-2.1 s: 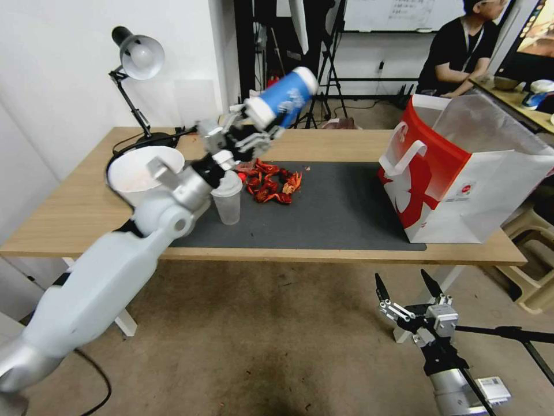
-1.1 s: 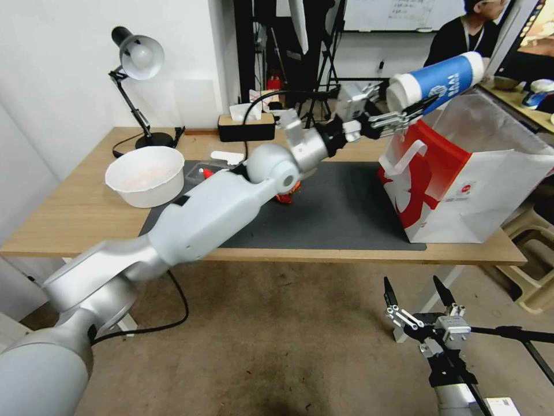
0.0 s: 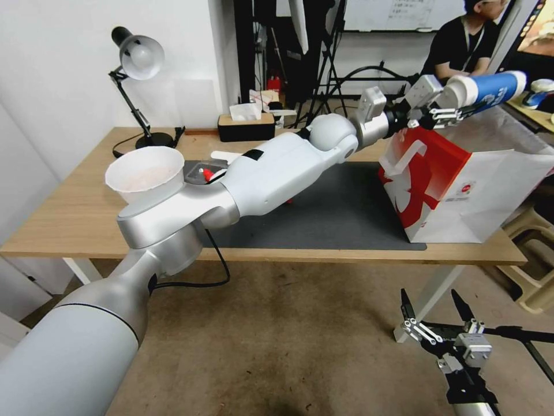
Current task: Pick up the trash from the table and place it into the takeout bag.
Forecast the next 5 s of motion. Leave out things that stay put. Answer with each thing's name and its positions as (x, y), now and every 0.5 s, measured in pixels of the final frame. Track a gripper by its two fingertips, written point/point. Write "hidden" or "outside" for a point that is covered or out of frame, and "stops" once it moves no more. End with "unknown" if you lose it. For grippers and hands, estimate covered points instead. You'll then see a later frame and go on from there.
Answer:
blue paper cup with white lid: (482, 92) (467, 98) hidden hidden hidden hidden hidden hidden hidden hidden hidden
robot's left gripper: (467, 80)/(487, 103) (455, 74)/(485, 108) (466, 63)/(504, 98) (368, 79)/(406, 101) (302, 92)/(342, 112) (239, 122)/(279, 135) (184, 155)/(227, 161) (170, 188)/(214, 190) (158, 215)/(201, 216) (153, 245)/(196, 246) (153, 253)/(195, 253)
robot's right gripper: (451, 291)/(403, 291) (451, 293)/(403, 293) (447, 292)/(400, 292) (441, 290)/(394, 292) (438, 292)/(391, 295) (431, 292)/(386, 296) (432, 293)/(386, 298) (429, 292)/(384, 297) (430, 286)/(385, 292) (431, 276)/(386, 281) (430, 273)/(386, 278)

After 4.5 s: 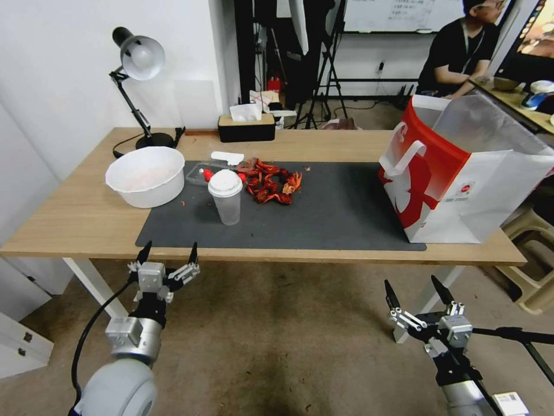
clear plastic cup with white lid: (227, 197) (227, 197) (227, 197) (227, 197) (227, 197) (227, 197) (227, 197) (231, 195) (261, 166) (343, 118) (428, 75)
robot's left gripper: (153, 245)/(196, 246) (153, 253)/(195, 253) (152, 256)/(194, 255) (167, 231)/(209, 228) (191, 218)/(228, 219) (209, 210)/(244, 211) (215, 200)/(249, 202) (223, 190)/(248, 191) (259, 163)/(270, 165) (360, 108)/(360, 109) (461, 60)/(461, 60)
robot's right gripper: (431, 276)/(386, 281) (430, 273)/(386, 278) (430, 272)/(387, 276) (432, 272)/(388, 277) (430, 272)/(386, 277) (431, 275)/(386, 279) (437, 279)/(391, 282) (437, 280)/(391, 283) (437, 280)/(391, 283) (441, 281)/(394, 283) (443, 281)/(395, 283)

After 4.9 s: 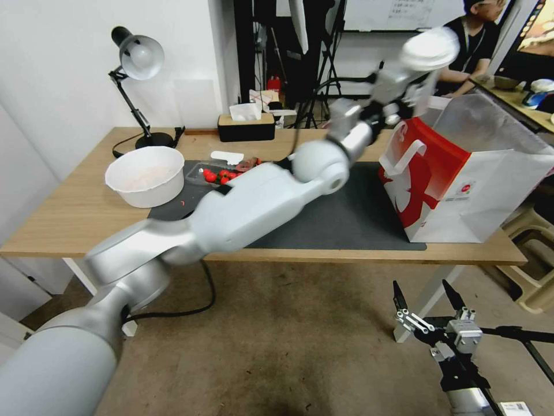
clear plastic cup with white lid: (424, 70) (441, 96) (457, 116) (464, 117) hidden hidden hidden hidden hidden hidden hidden
robot's left gripper: (436, 66)/(436, 66) (483, 92)/(483, 92) (460, 113)/(460, 113) (458, 101)/(474, 118) (453, 87)/(484, 122) (453, 84)/(486, 120) (431, 64)/(475, 92) (295, 84)/(337, 99) (226, 139)/(266, 148) (177, 202)/(220, 207) (158, 241)/(202, 241)
robot's right gripper: (442, 281)/(395, 283) (445, 284)/(398, 285) (453, 286)/(405, 286) (455, 282)/(405, 283) (452, 282)/(403, 283) (451, 284)/(402, 285) (447, 283)/(399, 284) (447, 282)/(399, 284) (454, 282)/(405, 284) (458, 278)/(410, 280) (455, 269)/(409, 271)

